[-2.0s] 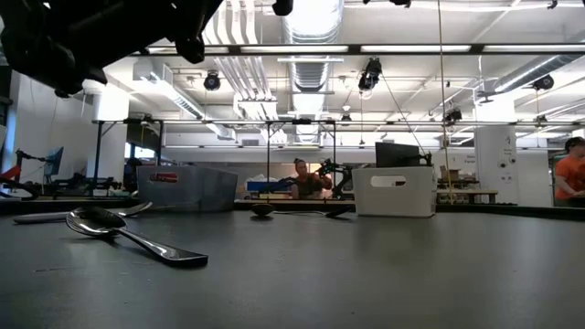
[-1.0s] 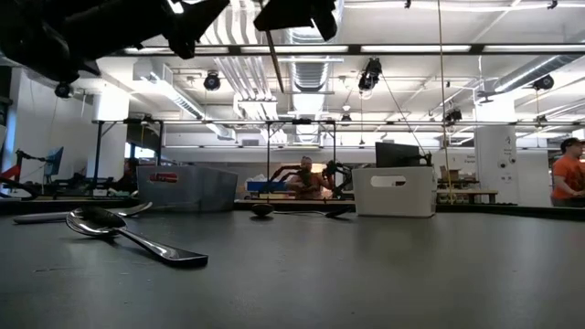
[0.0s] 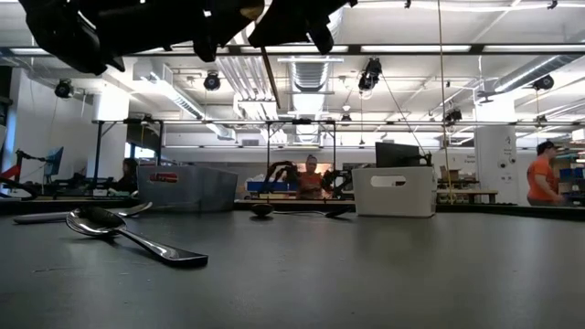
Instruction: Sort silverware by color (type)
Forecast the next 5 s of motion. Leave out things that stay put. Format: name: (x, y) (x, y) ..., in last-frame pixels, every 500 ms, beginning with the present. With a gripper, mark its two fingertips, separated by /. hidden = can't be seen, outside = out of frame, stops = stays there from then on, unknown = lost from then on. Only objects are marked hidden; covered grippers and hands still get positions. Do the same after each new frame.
gold spoon: (261, 46) (261, 45) (249, 48) (219, 65) (198, 98) (195, 128) (197, 153) (194, 163) (188, 169) (186, 177) hidden
left gripper: (262, 9)/(253, 0) (262, 6)/(259, 0) (259, 13)/(257, 8) (238, 39)/(237, 34) (218, 80)/(219, 75) (215, 113)/(216, 109) (216, 139)/(218, 134) (214, 149)/(216, 144) (208, 158)/(211, 154) (207, 166)/(210, 161) (208, 159)/(212, 154)
right gripper: (251, 47)/(248, 39) (251, 45)/(247, 36) (264, 42)/(253, 29) (283, 56)/(270, 44) (295, 69)/(281, 59) (298, 73)/(284, 65) (300, 76)/(286, 69) (303, 83)/(290, 78) stops

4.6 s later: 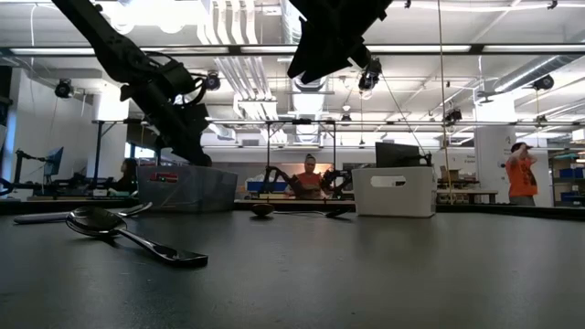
left gripper: (207, 167)/(210, 163) (208, 156)/(212, 152) (209, 145)/(214, 141) (212, 124)/(216, 118) (213, 89)/(216, 82) (206, 65)/(208, 57) (194, 50)/(195, 41) (182, 58)/(182, 48) (173, 49)/(172, 39) (165, 35)/(162, 25) (164, 34)/(161, 24)
right gripper: (303, 83)/(288, 76) (302, 83)/(288, 76) (302, 83)/(288, 76) (299, 84)/(284, 75) (289, 87)/(273, 77) (281, 96)/(266, 89) (283, 111)/(271, 112) (301, 154)/(291, 158) (304, 172)/(298, 177) (301, 193)/(296, 197) (300, 202)/(296, 206)

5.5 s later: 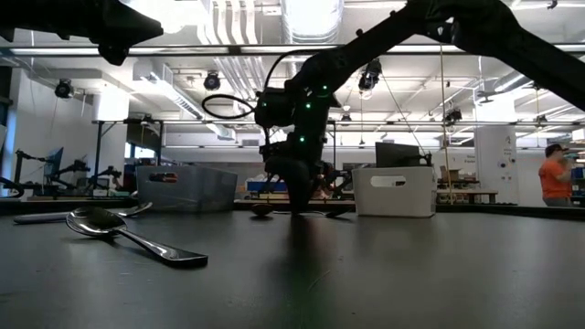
right gripper: (300, 211)/(295, 215) (300, 203)/(296, 205) (299, 198)/(296, 200) (299, 201)/(295, 203) (297, 204)/(294, 206) (296, 208)/(292, 210) (295, 211)/(291, 213) (296, 212)/(293, 215) (297, 213)/(294, 216) (296, 214)/(293, 218) (316, 206)/(313, 209)

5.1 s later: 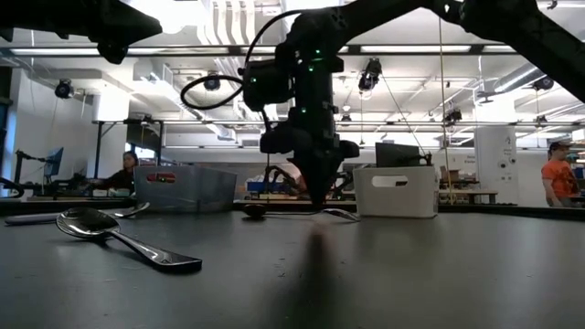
silver spoon: (315, 214) (315, 214) (315, 214) (314, 214) (301, 181) (271, 113) (235, 37) hidden hidden hidden hidden
left gripper: (163, 32)/(160, 23) (163, 32)/(160, 23) (163, 32)/(160, 23) (163, 32)/(160, 23) (163, 32)/(160, 23) (163, 31)/(160, 22) (163, 30)/(160, 20) (164, 6)/(151, 4) (189, 0)/(170, 0) (229, 0)/(208, 0) (268, 0)/(245, 0)
right gripper: (320, 204)/(316, 207) (320, 208)/(310, 210) (319, 215)/(311, 217) (318, 218)/(312, 219) (305, 182)/(301, 184) (273, 109)/(269, 109) (234, 26)/(230, 23) outside outside outside outside

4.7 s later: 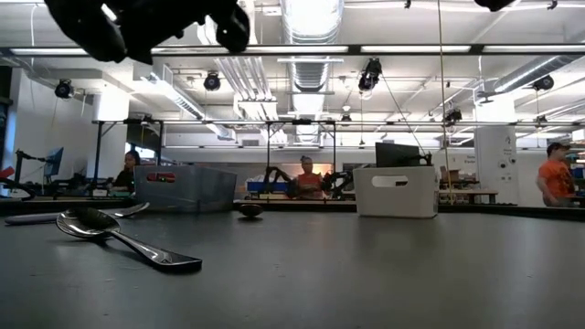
left gripper: (247, 0)/(227, 0) (282, 0)/(258, 0) (292, 0)/(271, 0) (293, 0)/(279, 0) (288, 0)/(283, 0) (286, 0)/(280, 0) (278, 0)/(274, 0) (267, 10)/(264, 8) (259, 51)/(259, 47) (250, 91)/(253, 86) (252, 89)/(255, 83)
right gripper: outside outside outside outside outside outside outside outside outside (307, 80)/(300, 69) (280, 93)/(271, 82)

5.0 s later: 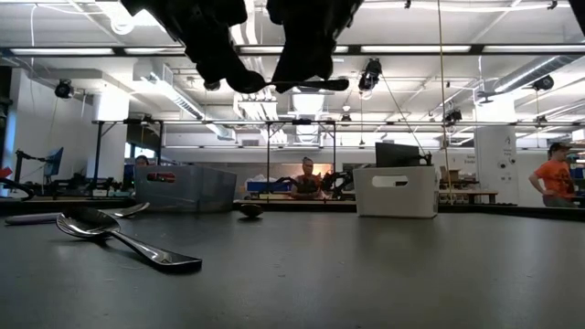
silver spoon: (285, 84) (286, 90) (287, 92) (289, 92) (286, 95) (281, 96) (274, 95) (293, 98) (334, 108) (365, 126) (381, 150)
left gripper: (252, 89)/(255, 83) (253, 90)/(256, 85) (255, 91)/(258, 86) (259, 90)/(261, 84) (256, 81)/(260, 66) (247, 55)/(252, 39) (223, 15)/(221, 5) (203, 5)/(200, 0) (199, 7)/(197, 0) (201, 13)/(198, 2) (203, 17)/(201, 4)
right gripper: (280, 93)/(271, 82) (276, 85)/(270, 73) (277, 98)/(269, 88) (275, 106)/(266, 97) (274, 104)/(267, 98) (270, 102)/(264, 98) (264, 98)/(259, 92) (284, 100)/(280, 96) (329, 109)/(325, 106) (360, 129)/(356, 126) (376, 153)/(372, 149)

